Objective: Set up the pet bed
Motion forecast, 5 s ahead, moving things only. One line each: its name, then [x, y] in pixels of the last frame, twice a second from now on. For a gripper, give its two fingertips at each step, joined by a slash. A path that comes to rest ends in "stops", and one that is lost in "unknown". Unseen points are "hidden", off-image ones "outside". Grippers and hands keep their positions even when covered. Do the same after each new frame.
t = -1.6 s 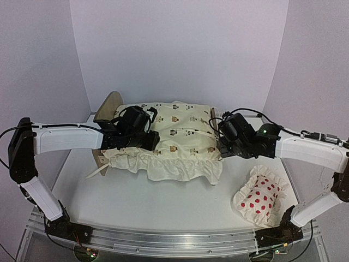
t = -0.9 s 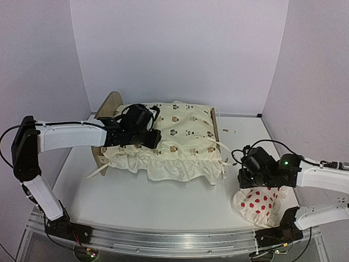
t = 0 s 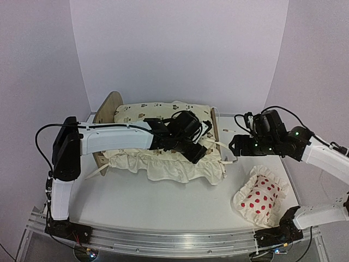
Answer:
cream bear-print cushion: [165, 140] [165, 140] [165, 139] [164, 139] [161, 137] [159, 136] stops
robot's left gripper: [192, 145]/[204, 156] [196, 150]/[197, 151] [194, 149]/[195, 149] [193, 144]/[193, 144] [183, 133]/[183, 133] [173, 127]/[173, 127] stops
robot's right gripper: [230, 146]/[247, 146] [216, 143]/[231, 143] [216, 144]/[227, 144] [223, 149]/[223, 149] [224, 141]/[224, 141] [227, 140]/[227, 140] [214, 114]/[229, 118] [207, 107]/[218, 112] [194, 122]/[202, 128] [197, 134]/[199, 136] [218, 142]/[218, 142]

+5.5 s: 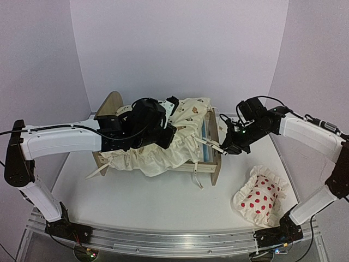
robot's left gripper: [171, 129]/[171, 129] [171, 129]/[171, 129] [174, 131]/[174, 131] [179, 124]/[179, 124] [183, 123]/[183, 123] [188, 130]/[188, 130] [181, 139]/[191, 143] [170, 134]/[183, 153] [177, 148]/[180, 171] [183, 151]/[183, 173] [184, 152]/[182, 171]
robot's right gripper: [219, 152]/[219, 152] [215, 152]/[219, 154] [210, 140]/[222, 146] [215, 148]/[227, 152] [214, 146]/[225, 150] [215, 148]/[225, 151] [216, 153]/[223, 155] [217, 148]/[225, 150] [217, 148]/[225, 149] [221, 148]/[229, 150] [222, 149]/[230, 151]

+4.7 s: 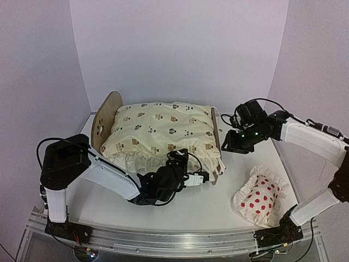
cream bear-print cushion: [163, 139] [163, 139] [163, 138] [164, 136] [166, 133] [168, 130] [168, 126] [166, 121] [166, 118] [167, 116] [167, 115]
wooden pet bed frame: [157, 140] [157, 140] [157, 139] [159, 138] [161, 135] [162, 134] [162, 131] [161, 127] [161, 125] stops
robot's left gripper: [185, 150]/[184, 170] [183, 151]/[181, 170] [181, 155]/[180, 164] [183, 154]/[182, 164] [189, 147]/[188, 157] [189, 146]/[189, 157] [188, 139]/[187, 151] [184, 133]/[184, 145] [186, 127]/[187, 138] [187, 121]/[189, 133] [187, 121]/[189, 133]
robot's right gripper: [222, 149]/[230, 150] [222, 149]/[230, 151] [223, 152]/[231, 153] [234, 159]/[241, 160] [217, 178]/[224, 174] [210, 177]/[217, 171] [209, 158]/[217, 154] [204, 152]/[216, 147] [218, 156]/[231, 154] [210, 155]/[218, 156] [214, 150]/[223, 150]

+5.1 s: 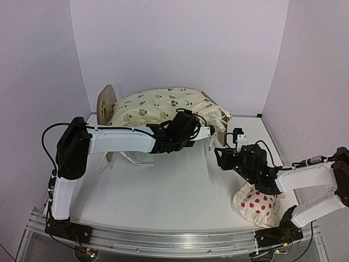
cream bear-print cushion: [167, 115] [164, 122] [161, 123] [157, 124] [157, 124] [158, 124] [160, 123] [161, 120] [162, 117] [163, 113] [164, 110]
wooden pet bed frame: [162, 123] [159, 127] [156, 129] [155, 129] [155, 129] [155, 129] [155, 129] [156, 128] [156, 125] [158, 123] [159, 121]
robot's left gripper: [187, 121]/[189, 133] [183, 132]/[184, 143] [180, 136]/[181, 148] [178, 136]/[180, 148] [178, 136]/[180, 148] [179, 138]/[180, 150] [179, 134]/[181, 146] [181, 131]/[182, 143] [182, 126]/[184, 138] [184, 119]/[186, 131] [185, 114]/[188, 126]
robot's right gripper: [215, 150]/[225, 150] [219, 136]/[228, 136] [214, 134]/[214, 134] [204, 119]/[204, 119] [201, 112]/[201, 112] [206, 121]/[217, 121] [217, 144]/[232, 143] [211, 169]/[223, 164] [205, 156]/[218, 149] [205, 148]/[218, 140] [207, 139]/[220, 132]

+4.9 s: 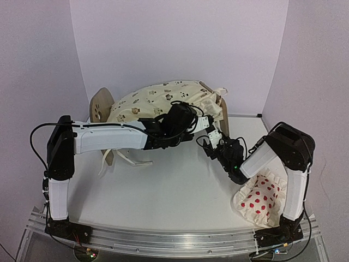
cream bear-print cushion: [164, 110] [164, 109] [164, 111] [165, 111] [165, 111] [164, 110] [164, 109] [164, 109] [163, 114] [158, 123] [149, 131]
wooden pet bed frame: [159, 121] [159, 120] [160, 121] [160, 120] [160, 120] [160, 120] [160, 119] [160, 119] [159, 123] [153, 129] [143, 134]
robot's left gripper: [185, 114]/[188, 127] [185, 113]/[188, 125] [185, 113]/[188, 125] [186, 112]/[188, 124] [186, 112]/[188, 124] [185, 111]/[188, 123] [185, 109]/[188, 121] [185, 109]/[188, 121] [184, 113]/[187, 125] [176, 137]/[177, 149] [165, 148]/[167, 159]
robot's right gripper: [205, 139]/[219, 132] [202, 140]/[216, 131] [205, 138]/[220, 129] [207, 160]/[221, 150] [211, 146]/[227, 140] [206, 135]/[221, 129] [210, 129]/[215, 127] [212, 136]/[212, 136] [213, 152]/[213, 152] [209, 172]/[209, 172] [201, 183]/[201, 183]

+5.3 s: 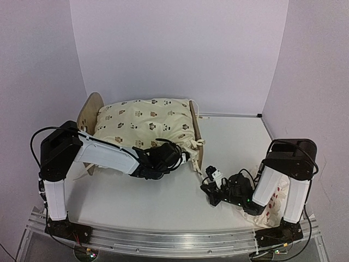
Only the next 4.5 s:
cream bear-print cushion: [145, 132] [143, 133] [143, 134] [143, 134] [143, 135] [143, 136] [143, 135] [144, 137] [144, 139] [145, 141]
robot's left gripper: [161, 149]/[163, 160] [158, 149]/[169, 166] [163, 165]/[177, 180] [176, 178]/[186, 186] [184, 177]/[194, 185] [186, 168]/[194, 175] [191, 167]/[193, 168] [193, 174]/[193, 174] [191, 183]/[191, 183] [185, 186]/[186, 186]
robot's right gripper: [201, 186]/[201, 186] [204, 189]/[204, 189] [202, 193]/[202, 193] [203, 198]/[203, 198] [204, 200]/[204, 200] [204, 201]/[204, 201] [204, 203]/[204, 203] [200, 204]/[200, 204] [200, 211]/[200, 211] [201, 217]/[201, 217]

